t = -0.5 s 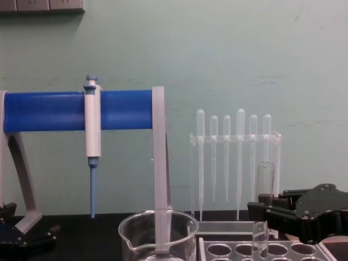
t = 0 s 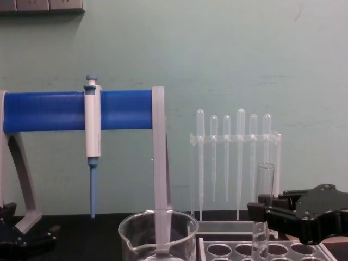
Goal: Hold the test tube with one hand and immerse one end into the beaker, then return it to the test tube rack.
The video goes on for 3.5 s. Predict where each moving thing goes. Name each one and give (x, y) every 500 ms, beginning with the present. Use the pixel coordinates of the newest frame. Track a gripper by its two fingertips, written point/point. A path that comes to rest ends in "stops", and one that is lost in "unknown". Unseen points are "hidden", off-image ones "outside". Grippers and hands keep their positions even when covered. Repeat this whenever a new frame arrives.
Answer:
glass test tube: (262, 215) (258, 220) (254, 226) stops
robot's right gripper: (253, 212)/(260, 205) (245, 218)/(263, 198) (238, 193)/(266, 167) (267, 131)/(303, 119) (336, 172)/outside outside stops

